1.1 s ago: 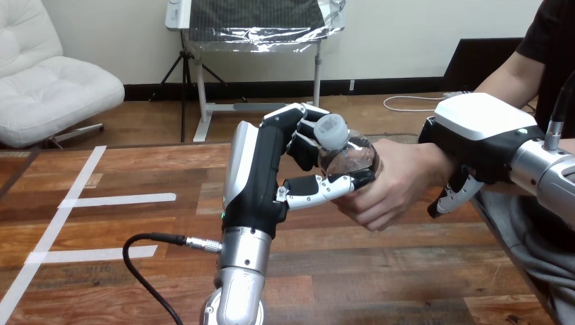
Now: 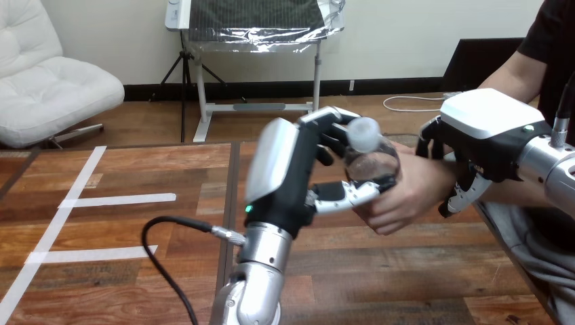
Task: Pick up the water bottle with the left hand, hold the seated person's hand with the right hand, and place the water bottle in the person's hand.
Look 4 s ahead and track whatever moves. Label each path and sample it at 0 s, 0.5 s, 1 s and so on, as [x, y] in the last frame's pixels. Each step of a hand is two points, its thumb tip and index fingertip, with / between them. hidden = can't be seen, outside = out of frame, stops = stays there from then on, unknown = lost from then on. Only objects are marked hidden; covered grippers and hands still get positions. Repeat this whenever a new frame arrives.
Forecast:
clear plastic water bottle: [373, 172] [378, 173] [383, 174] [382, 176] [383, 185] [397, 199] [404, 202] [409, 203] [413, 203]
left robot hand: [393, 180]/[364, 121] [410, 182]/[364, 103] [425, 183]/[364, 85] [428, 174]/[369, 76] [423, 163]/[379, 81] [403, 162]/[371, 94] [372, 177]/[344, 111] [340, 195]/[313, 129] [307, 213]/[283, 146]
right robot hand: [444, 212]/[420, 153] [445, 215]/[409, 135] [446, 218]/[401, 120] [445, 217]/[404, 118] [445, 213]/[410, 113] [437, 193]/[424, 86] [427, 180]/[421, 82] [417, 170]/[413, 87] [407, 160]/[405, 91]
human hand on the right: [382, 144]/[349, 190] [388, 150]/[354, 191] [394, 156]/[359, 192] [394, 162]/[359, 195] [393, 171]/[361, 201] [406, 184]/[371, 210] [413, 189]/[377, 211] [418, 191]/[381, 210] [423, 193]/[386, 209]

